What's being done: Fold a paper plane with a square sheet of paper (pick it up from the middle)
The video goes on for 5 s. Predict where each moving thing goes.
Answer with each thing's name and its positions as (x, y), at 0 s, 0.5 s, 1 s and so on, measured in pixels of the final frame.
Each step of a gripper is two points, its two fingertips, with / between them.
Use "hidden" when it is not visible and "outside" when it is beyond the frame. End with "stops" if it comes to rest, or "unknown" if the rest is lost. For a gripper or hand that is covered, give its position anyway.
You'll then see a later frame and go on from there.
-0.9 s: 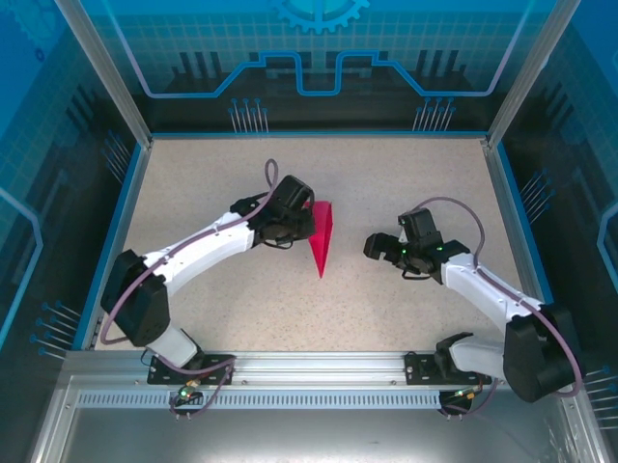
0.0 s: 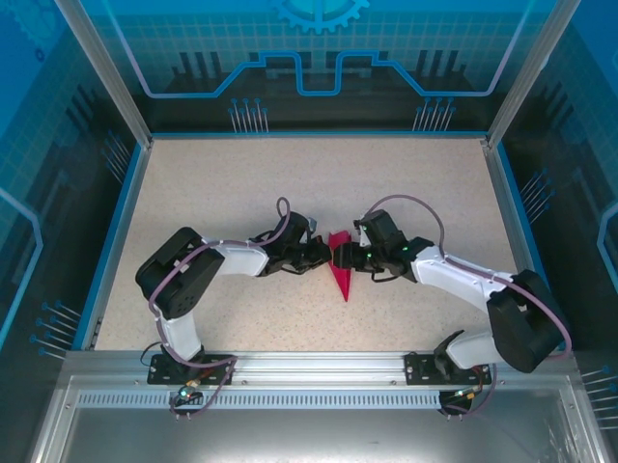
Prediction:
red paper plane: (341, 259) (340, 259) (339, 258) (339, 258) (339, 259) (339, 259) (342, 259) (343, 256) (341, 252) (327, 225) (323, 218)
robot's left gripper: (330, 257)/(331, 257) (330, 257)/(330, 257) (327, 258)/(327, 258) (326, 258)/(326, 258) (328, 257)/(328, 257) (328, 257)/(328, 257) (307, 247)/(321, 237) (273, 253)/(300, 239) (264, 255)/(292, 241) (248, 249)/(276, 233) (245, 252)/(274, 237)
robot's right gripper: (336, 258)/(353, 260) (334, 258)/(352, 260) (332, 265)/(353, 267) (328, 269)/(346, 271) (337, 270)/(347, 271) (337, 270)/(345, 271) (344, 266)/(347, 266) (346, 267)/(350, 266) (346, 266)/(349, 266) (327, 230)/(330, 230) (324, 229)/(328, 228)

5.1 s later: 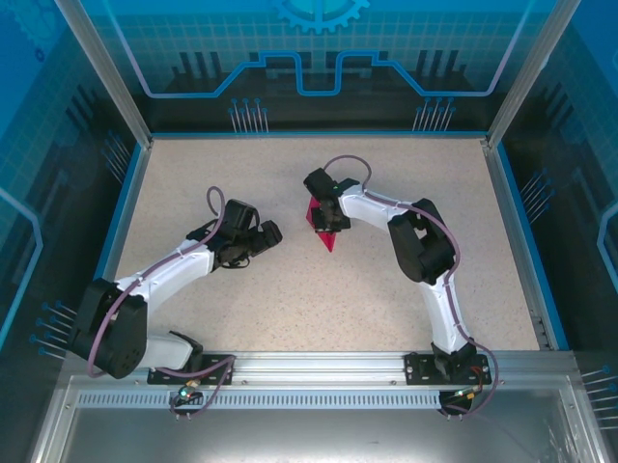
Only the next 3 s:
robot's left gripper: (245, 252)/(274, 237) (238, 244)/(268, 229) (198, 224)/(231, 210) (181, 234)/(215, 225) (192, 224)/(225, 219) (201, 223)/(232, 221) (202, 219)/(233, 217)
robot's right gripper: (324, 229)/(329, 229) (317, 217)/(335, 217) (385, 184)/(422, 189) (436, 226)/(472, 234) (415, 217)/(449, 218) (401, 220)/(433, 217) (400, 216)/(433, 212)

